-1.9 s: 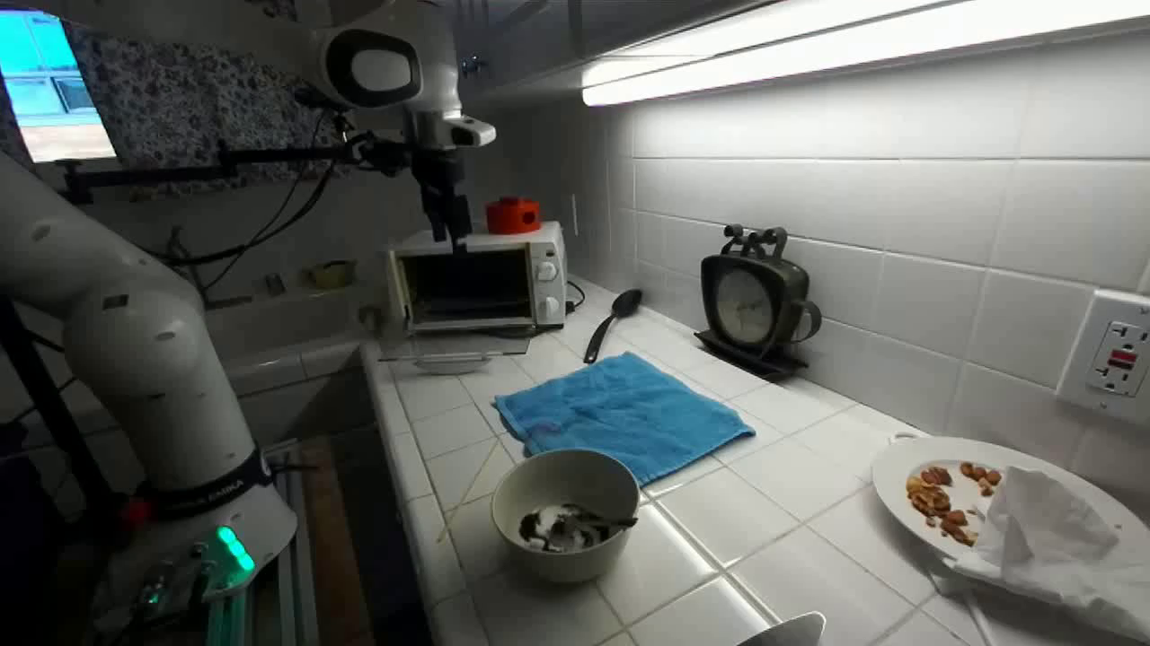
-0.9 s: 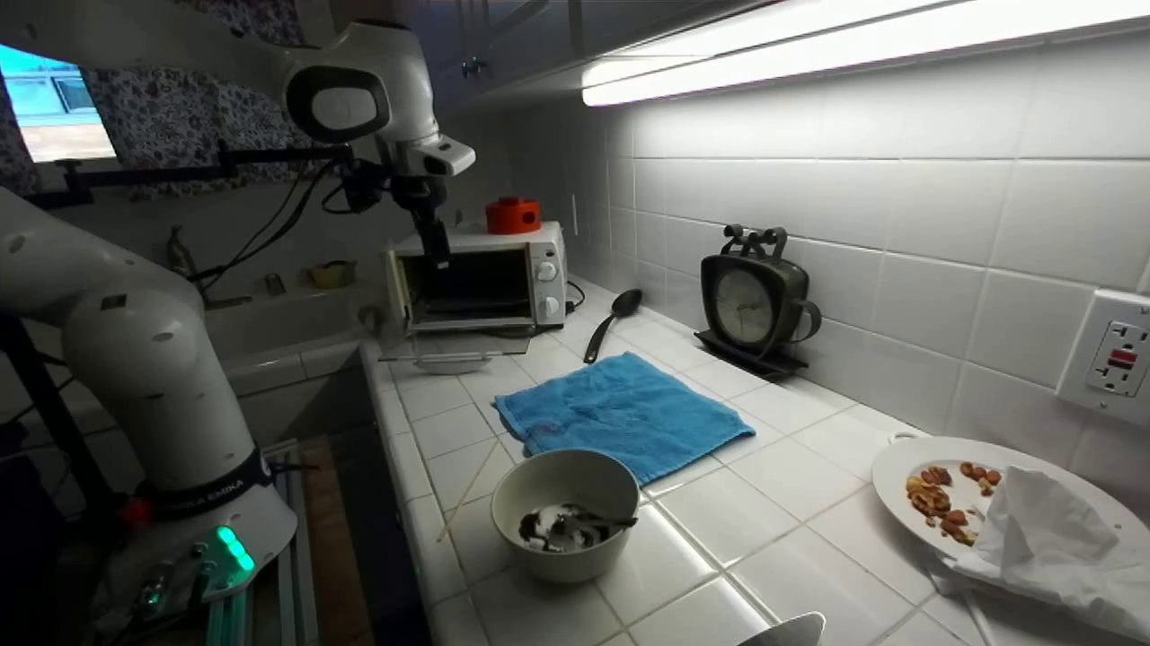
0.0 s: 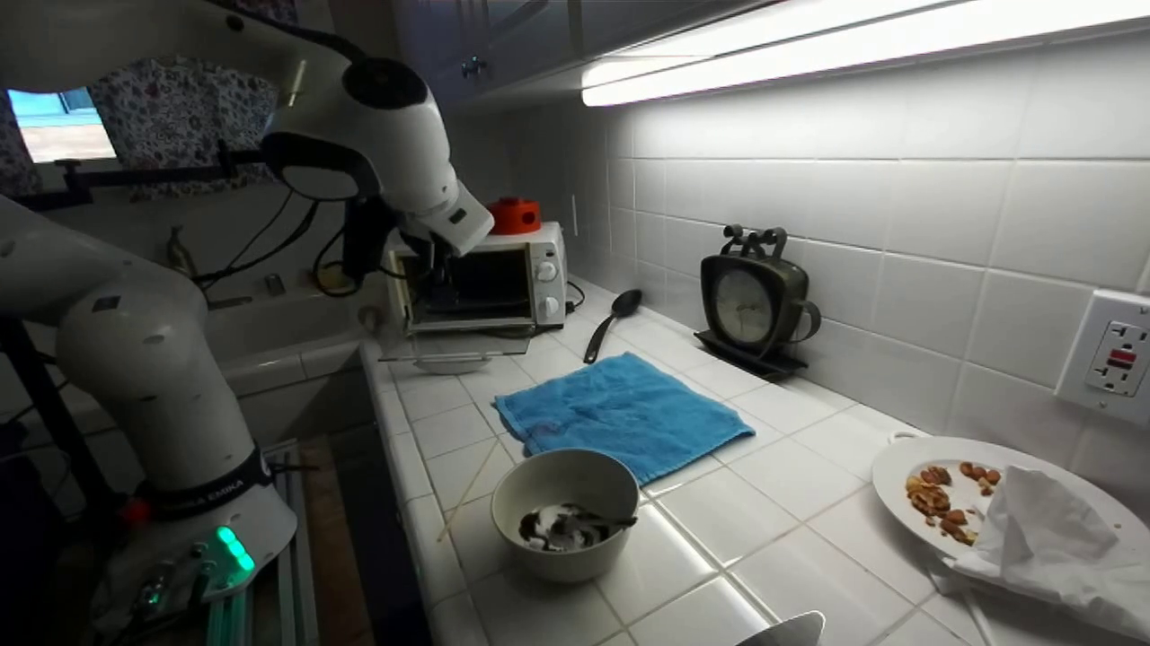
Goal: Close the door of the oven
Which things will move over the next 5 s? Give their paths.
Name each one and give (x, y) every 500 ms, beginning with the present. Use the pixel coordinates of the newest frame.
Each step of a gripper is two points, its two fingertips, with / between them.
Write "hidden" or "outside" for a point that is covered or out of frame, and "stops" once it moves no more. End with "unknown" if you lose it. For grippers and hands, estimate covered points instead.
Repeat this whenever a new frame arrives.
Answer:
gripper: (453, 308)/(450, 262) (454, 356)/(453, 311) (462, 385)/(458, 341) (463, 383)/(457, 340) (465, 374)/(459, 331) (464, 366)/(458, 323) (465, 366)/(457, 322) (466, 360)/(458, 316) (464, 342)/(459, 299) (452, 312)/(446, 270) (434, 296)/(428, 255)

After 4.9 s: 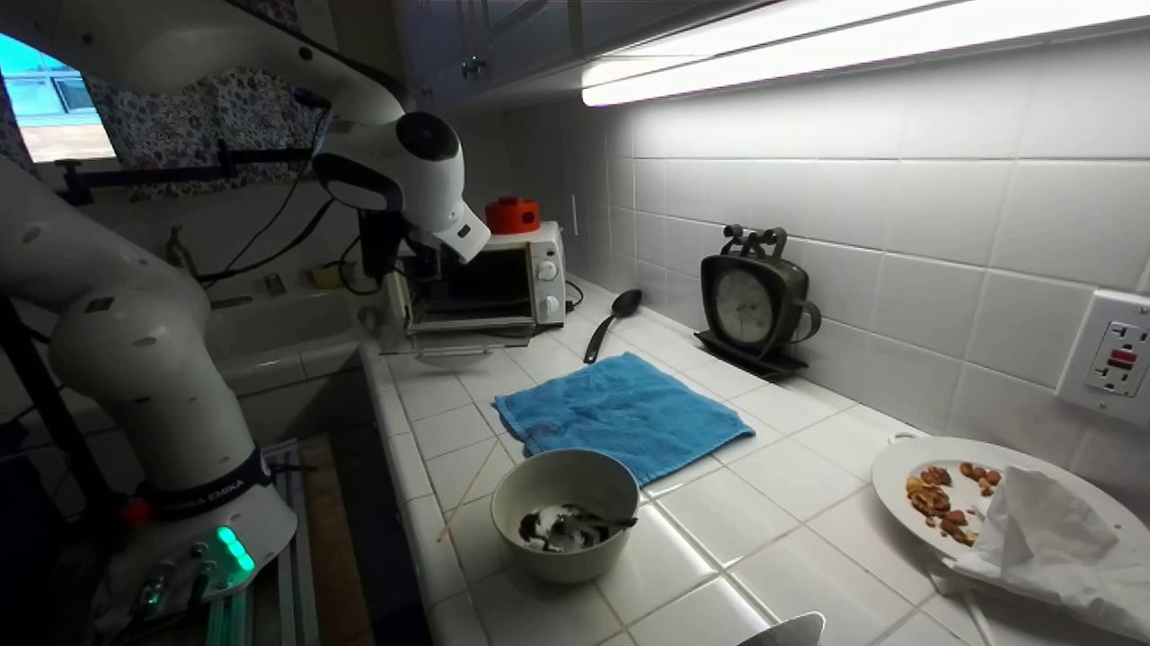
gripper: (436, 297)/(430, 256) (428, 298)/(422, 257) (447, 333)/(440, 288) (473, 370)/(464, 325) (492, 370)/(480, 327) (493, 368)/(481, 324) (494, 369)/(482, 325) (507, 362)/(495, 317) (513, 363)/(501, 319) (517, 364)/(505, 321) (523, 356)/(511, 314)

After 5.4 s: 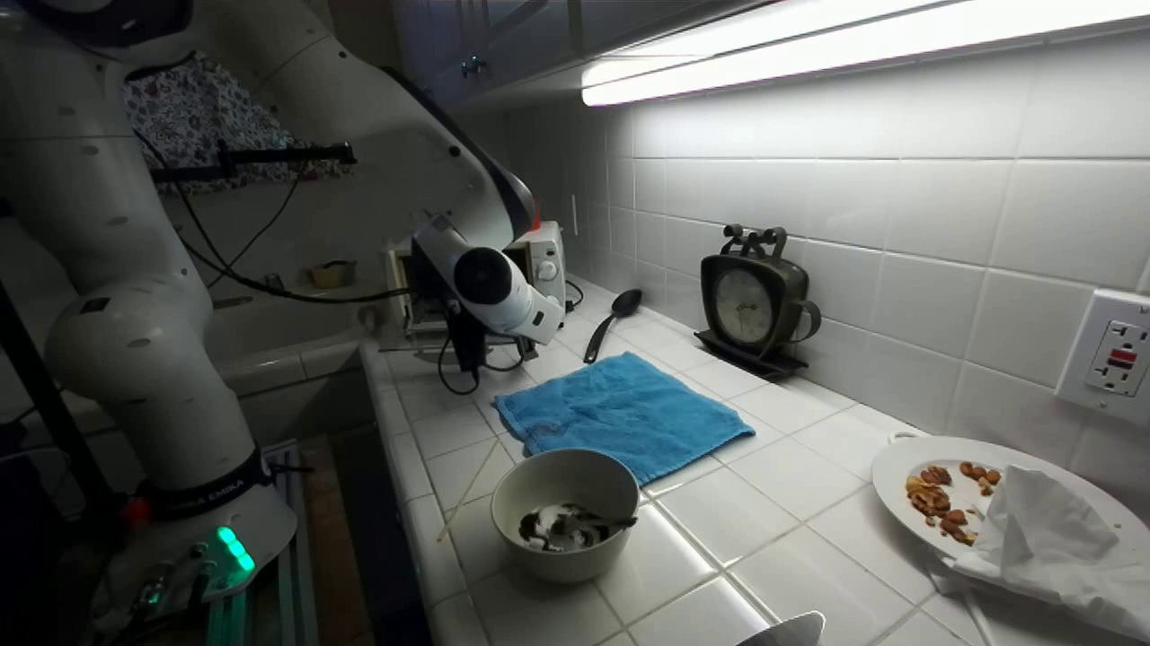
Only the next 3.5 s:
glass toaster oven door: (460, 341) (459, 334) (458, 327) (456, 314) (457, 305) (459, 295) (465, 285) (465, 285)
gripper: (527, 348)/(513, 307) (529, 336)/(514, 296) (530, 327)/(515, 288) (524, 308)/(509, 271) (514, 297)/(501, 262) (514, 277)/(498, 243) (514, 263)/(496, 230) (501, 265)/(481, 233)

